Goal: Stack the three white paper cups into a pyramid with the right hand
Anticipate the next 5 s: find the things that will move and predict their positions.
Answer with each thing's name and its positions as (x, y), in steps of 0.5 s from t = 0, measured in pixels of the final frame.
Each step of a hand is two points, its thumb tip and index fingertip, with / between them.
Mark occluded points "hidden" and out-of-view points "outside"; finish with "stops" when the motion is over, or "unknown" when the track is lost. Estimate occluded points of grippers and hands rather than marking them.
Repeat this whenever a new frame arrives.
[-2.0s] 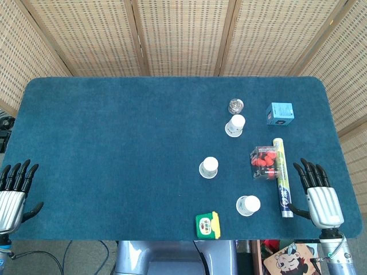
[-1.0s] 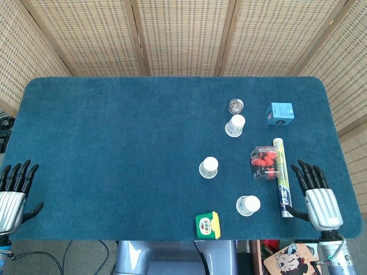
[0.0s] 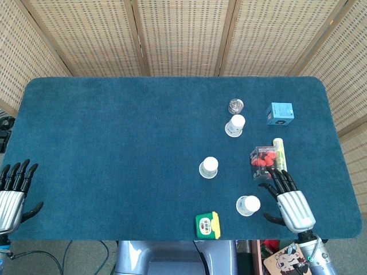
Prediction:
white paper cup: (248, 206) (248, 206) (248, 206) (248, 206) (248, 206) (248, 205) (244, 200) (233, 190) (230, 183) (229, 175) (229, 172)
right robot hand: (264, 214)/(259, 185) (250, 219)/(243, 191) (248, 216)/(241, 188) (250, 215)/(244, 189) (251, 214)/(245, 191) (251, 213)/(248, 195) (247, 209)/(244, 190) (236, 198)/(232, 180) (232, 190)/(228, 173) (231, 182)/(228, 165) (229, 178)/(227, 161)

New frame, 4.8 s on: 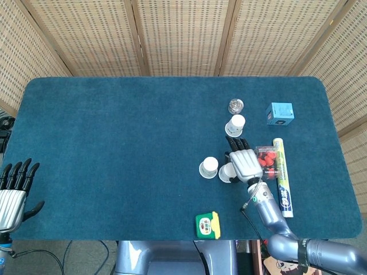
left robot hand: (44, 201)/(38, 163) (44, 202)/(40, 164) (45, 202)/(40, 164) (45, 202)/(40, 164) (44, 201)/(39, 164) (45, 201)/(40, 163) (46, 200)/(41, 162) (46, 199)/(42, 162) (46, 199)/(43, 162) (48, 199)/(45, 162) (49, 200)/(48, 163)
right robot hand: (230, 179)/(227, 162) (229, 176)/(226, 159) (229, 177)/(224, 149) (232, 178)/(225, 142) (237, 174)/(229, 135) (237, 159)/(230, 121) (234, 146)/(229, 111) (233, 139)/(228, 108) (237, 136)/(234, 108) (239, 135)/(238, 111) (238, 135)/(237, 115)

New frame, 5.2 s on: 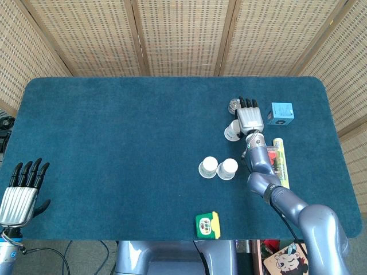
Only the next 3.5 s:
white paper cup: (235, 131) (231, 127) (236, 139) (233, 154) (221, 162) stops
left robot hand: (50, 200)/(49, 163) (50, 201)/(49, 164) (54, 205)/(54, 167) (58, 206)/(59, 169) stops
right robot hand: (237, 135)/(236, 117) (235, 132)/(233, 113) (241, 147)/(240, 126) (239, 163)/(237, 142) (226, 170)/(223, 150) (224, 171)/(221, 150) (227, 170)/(222, 142) (239, 167)/(234, 132)

